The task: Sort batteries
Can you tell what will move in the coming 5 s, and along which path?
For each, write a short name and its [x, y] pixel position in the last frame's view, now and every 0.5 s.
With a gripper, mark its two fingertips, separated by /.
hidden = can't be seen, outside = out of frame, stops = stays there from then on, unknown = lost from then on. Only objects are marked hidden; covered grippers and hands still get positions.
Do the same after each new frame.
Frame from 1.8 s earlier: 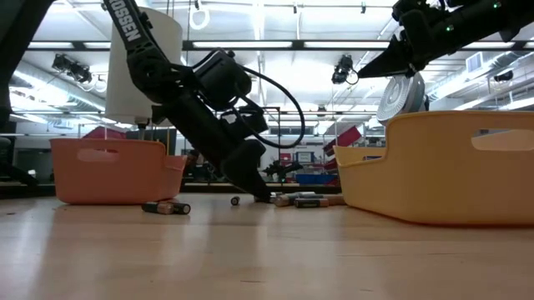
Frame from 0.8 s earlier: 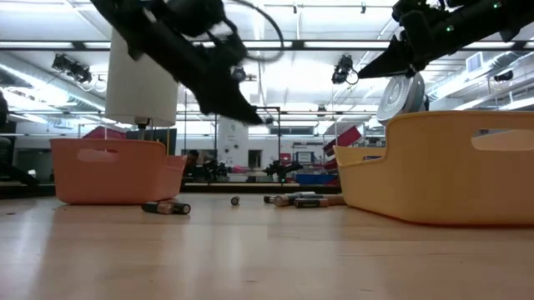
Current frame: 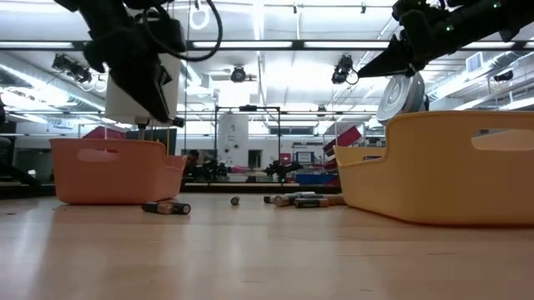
robot's left gripper: [167, 121]/[166, 121] [118, 144]/[120, 144] [119, 152]/[122, 152] [116, 152]/[121, 152] [115, 152]/[121, 152] [115, 152]/[121, 152] [115, 152]/[121, 152] [115, 152]/[121, 152] [114, 152]/[123, 152] [114, 152]/[123, 153] [125, 142]/[133, 142]

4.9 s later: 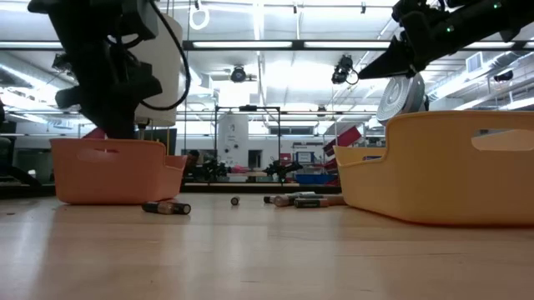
robot's left gripper: [122, 144]/[131, 145] [181, 110]/[187, 107] [238, 62]/[240, 60] [269, 113]/[269, 115] [285, 156]/[282, 158] [275, 198]/[271, 200] [279, 193]/[276, 196] [275, 194]/[272, 197] [269, 199]/[265, 201] [267, 203]/[263, 205] [266, 204]/[265, 205]

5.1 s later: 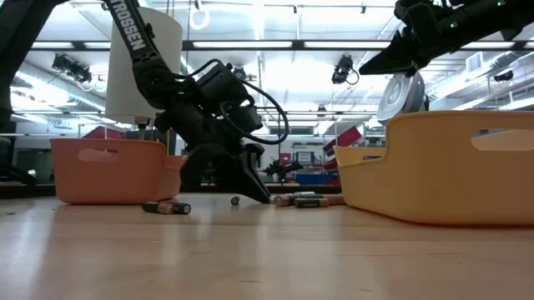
silver and black battery: [278, 199] [277, 193] [276, 185] [276, 163] [261, 137] [226, 130] [192, 124] [163, 124] [138, 128] [113, 132] hidden
robot's left gripper: [266, 204]/[265, 205] [266, 202]/[265, 202] [267, 190]/[266, 190] [267, 165]/[267, 165] [258, 119]/[257, 119] [221, 93]/[220, 92] [168, 118]/[167, 118] [166, 102]/[166, 101] [123, 98]/[124, 98] [107, 127]/[108, 127] [102, 142]/[102, 142]

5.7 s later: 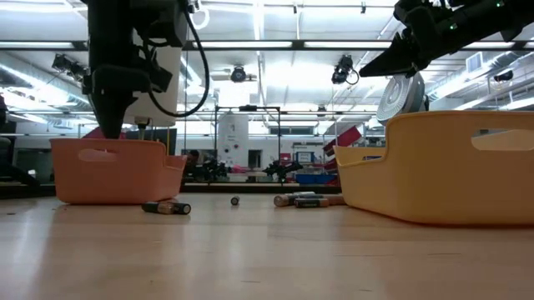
silver and black battery: hidden hidden hidden hidden hidden hidden hidden [274, 196] [272, 192] [279, 194] [309, 194]
robot's left gripper: [111, 143]/[111, 143] [112, 142]/[114, 143] [148, 126]/[149, 126] [259, 76]/[261, 76] [281, 147]/[281, 150] [294, 166]/[290, 169] [288, 194]/[284, 196] [283, 203]/[279, 205] [277, 204]/[276, 204] [280, 137]/[280, 137] [275, 120]/[275, 120]
robot's right gripper: [360, 74]/[360, 74] [360, 74]/[360, 74] [360, 73]/[360, 74] [361, 75]/[361, 75] [364, 71]/[364, 71] [375, 65]/[375, 65] [375, 70]/[375, 70] stops

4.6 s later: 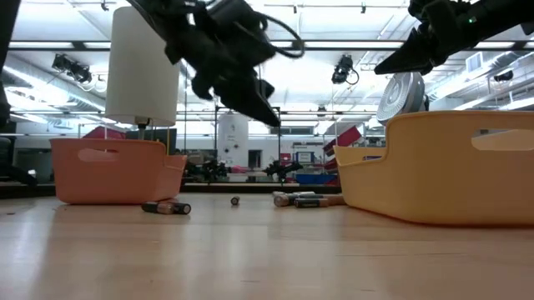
silver and black battery: [282, 195] [314, 194] [331, 193] hidden hidden hidden hidden hidden hidden hidden hidden
robot's left gripper: [278, 125]/[278, 125] [275, 121]/[275, 121] [274, 92]/[274, 92] [248, 24]/[248, 24] [243, 42]/[243, 42] [275, 66]/[275, 66] [265, 20]/[265, 20] outside outside outside outside
robot's right gripper: [375, 71]/[375, 71] [375, 74]/[375, 74] [357, 58]/[357, 58] [344, 64]/[344, 64] [352, 72]/[352, 72] [367, 54]/[367, 54] [327, 52]/[327, 52] [317, 98]/[317, 98] [323, 150]/[323, 150] [338, 172]/[338, 172] [355, 172]/[355, 172]

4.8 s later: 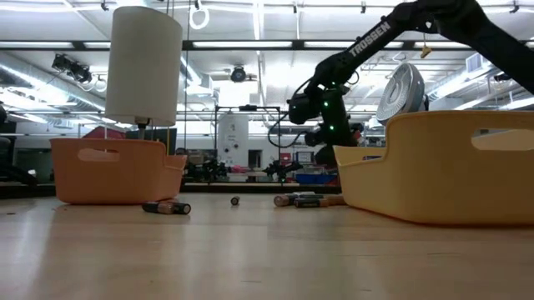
robot's left gripper: outside outside outside outside outside outside [208, 0]/[208, 0] [207, 4]/[207, 4] stops
robot's right gripper: [350, 171]/[350, 171] [356, 175]/[356, 175] [360, 182]/[360, 182] [366, 188]/[366, 188] [350, 194]/[350, 194] [346, 185]/[346, 185] [361, 197]/[361, 197] [382, 184]/[382, 184] [392, 178]/[392, 178] [399, 193]/[397, 192] [377, 191]/[371, 188]

